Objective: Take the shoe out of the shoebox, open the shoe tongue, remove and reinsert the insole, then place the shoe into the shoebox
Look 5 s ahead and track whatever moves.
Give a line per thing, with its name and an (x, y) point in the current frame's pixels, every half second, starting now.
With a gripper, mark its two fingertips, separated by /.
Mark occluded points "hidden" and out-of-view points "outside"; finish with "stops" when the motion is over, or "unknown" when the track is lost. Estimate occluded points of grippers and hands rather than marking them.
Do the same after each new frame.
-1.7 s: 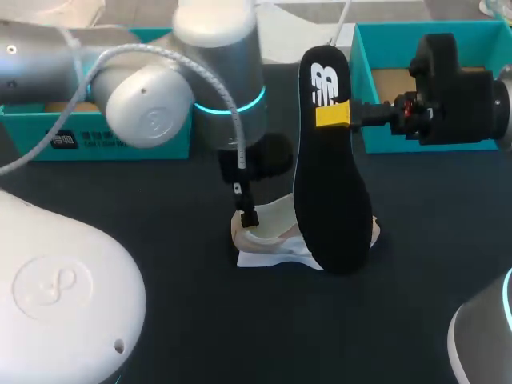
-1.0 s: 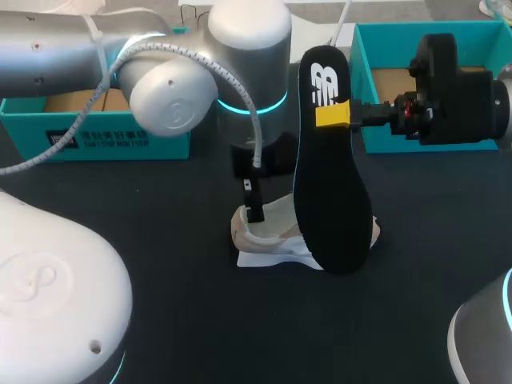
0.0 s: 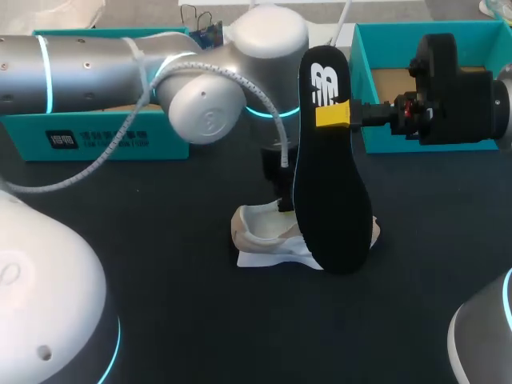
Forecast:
beige and white sneaker: (302, 230) (302, 231) (304, 224) (300, 212) (287, 212) (269, 212) (257, 209) (250, 205) (251, 200) (261, 201) (274, 203)
robot's left gripper: (282, 200)/(285, 215) (291, 218)/(291, 220) (290, 215)/(290, 217) (289, 193)/(289, 194) (283, 196)/(283, 198) (266, 191)/(266, 192) (258, 189)/(257, 189) (256, 189)/(255, 188) (267, 188)/(266, 187) (274, 188)/(272, 187) (285, 190)/(283, 189)

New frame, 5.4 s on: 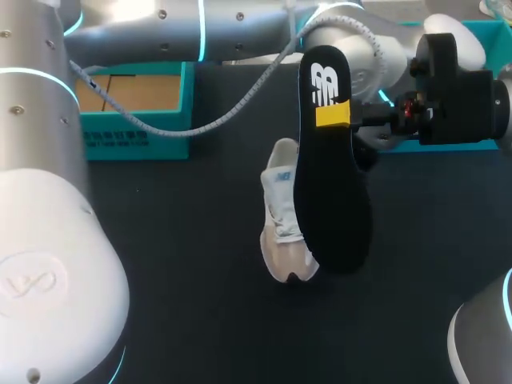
beige and white sneaker: (290, 213) (287, 222) (286, 231) (286, 236) stops
black and blue insole: (330, 166) (330, 166) (330, 166) (330, 166) (330, 166) (352, 160) (364, 146) (373, 131) (384, 118) (378, 110) (365, 101)
robot's left gripper: (301, 200)/(299, 199) (297, 206)/(296, 205) (296, 219)/(294, 218) (311, 220)/(296, 214) (332, 179)/(291, 173) (327, 135)/(283, 137) (330, 105)/(287, 115) (322, 102)/(285, 117) (323, 89)/(287, 108) (318, 72)/(293, 98) (313, 75)/(300, 102)
robot's right gripper: (316, 122)/(316, 123) (316, 122)/(316, 123) (316, 122)/(316, 123) (316, 122)/(316, 123) (316, 122)/(316, 123) (330, 117)/(330, 118) (378, 87)/(378, 88) (368, 81)/(368, 82) (380, 74)/(380, 75) (387, 64)/(387, 65) (358, 61)/(358, 62)

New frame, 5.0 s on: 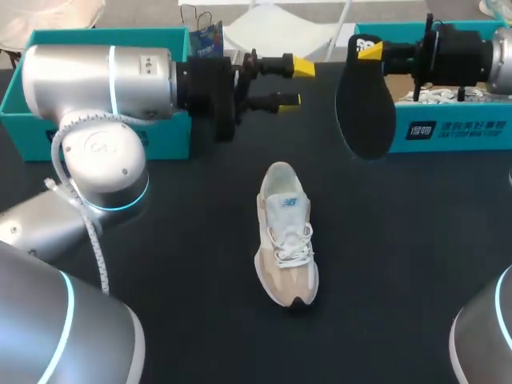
black and blue insole: (365, 101) (350, 107) (335, 109) (335, 108) (334, 103) (322, 99) (303, 101) (295, 103) (296, 119) (296, 107) (295, 102)
robot's left gripper: (313, 75)/(300, 102) (320, 82)/(312, 110) (335, 84)/(331, 108) (337, 97)/(335, 107) (331, 101)/(331, 103) (319, 98)/(319, 100) (298, 100)/(298, 102) (292, 102)/(292, 104) (296, 116)/(296, 119) (291, 108)/(291, 112) (290, 98)/(290, 101)
robot's right gripper: (358, 61)/(358, 62) (341, 69)/(341, 70) (327, 71)/(327, 72) (328, 69)/(328, 71) (326, 70)/(326, 72) (351, 63)/(349, 93) (387, 73)/(382, 107) (391, 71)/(387, 106) stops

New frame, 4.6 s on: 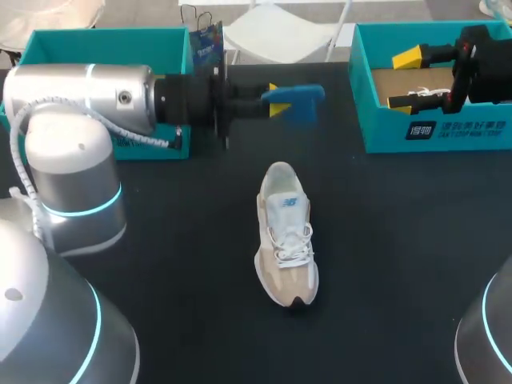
black and blue insole: (296, 102) (295, 101) (293, 100) (293, 110) (293, 122) (297, 133) (302, 138) stops
robot's left gripper: (292, 102)/(292, 106) (290, 97)/(290, 100) (289, 97)/(289, 99) (291, 105)/(290, 106) (289, 108)/(289, 107) (292, 115)/(291, 113) (299, 119)/(298, 117) stops
robot's right gripper: (391, 71)/(387, 106) (391, 71)/(387, 106) (391, 71)/(387, 106) (391, 71)/(387, 106) (391, 71)/(387, 106) (383, 70)/(386, 101) (360, 84)/(385, 102) (347, 89)/(385, 99) (303, 97)/(353, 100) (294, 90)/(350, 84) (291, 92)/(348, 82)

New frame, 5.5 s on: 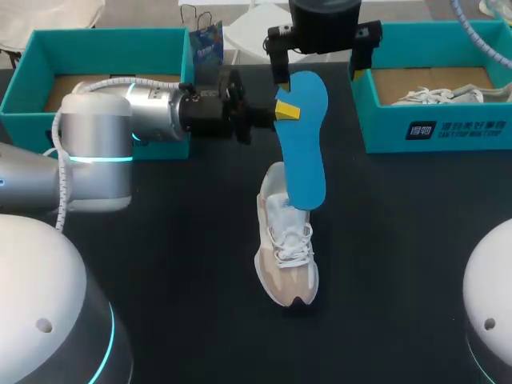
robot's right gripper: (290, 92)/(348, 82) (291, 92)/(348, 82) (298, 98)/(354, 91) (344, 100)/(394, 104) (358, 92)/(399, 106) (376, 95)/(403, 118) (386, 96)/(395, 126) stops

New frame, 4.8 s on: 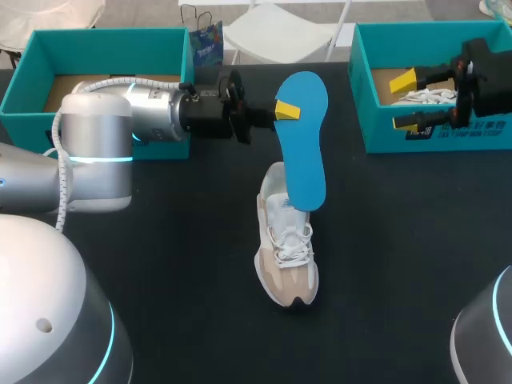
black and blue insole: (302, 138) (302, 136) (302, 135) (304, 133) (316, 133) (327, 132) (331, 129) (322, 122) (318, 118) (315, 109) (305, 92)
robot's left gripper: (299, 119)/(299, 117) (298, 116)/(298, 114) (298, 115)/(298, 114) (298, 115)/(298, 114) (326, 124)/(327, 123) (328, 124)/(329, 123) (328, 121)/(329, 121) (320, 116)/(321, 116) (316, 113)/(317, 113) (313, 111)/(313, 111) (303, 100)/(303, 102)

